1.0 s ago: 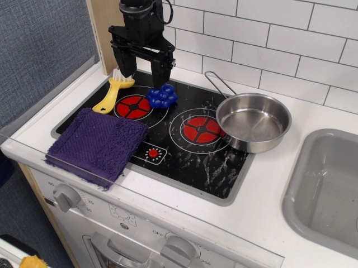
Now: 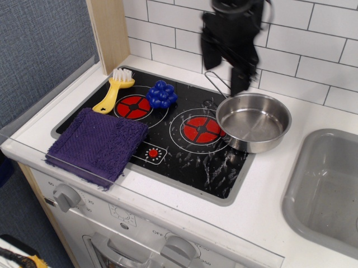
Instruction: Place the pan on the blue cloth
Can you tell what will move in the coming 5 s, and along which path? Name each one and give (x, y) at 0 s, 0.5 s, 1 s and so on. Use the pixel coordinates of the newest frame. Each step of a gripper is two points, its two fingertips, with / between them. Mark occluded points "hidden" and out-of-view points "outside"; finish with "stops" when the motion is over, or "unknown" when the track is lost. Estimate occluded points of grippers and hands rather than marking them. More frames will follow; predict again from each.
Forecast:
silver pan with wire handle: (253, 121) (253, 121) (252, 122) (258, 123) (263, 121) (238, 94) (145, 125) (117, 126) (90, 127) (95, 124) (100, 128)
black robot gripper: (211, 68)/(237, 94) (269, 109)/(296, 136) (272, 136)/(298, 164) (275, 141)/(286, 156) (275, 140)/(282, 152) (262, 108)/(269, 120) (178, 135)/(187, 145) (148, 135)/(157, 143) (117, 136)/(128, 142) (120, 132)/(133, 139) (116, 131)/(147, 142)

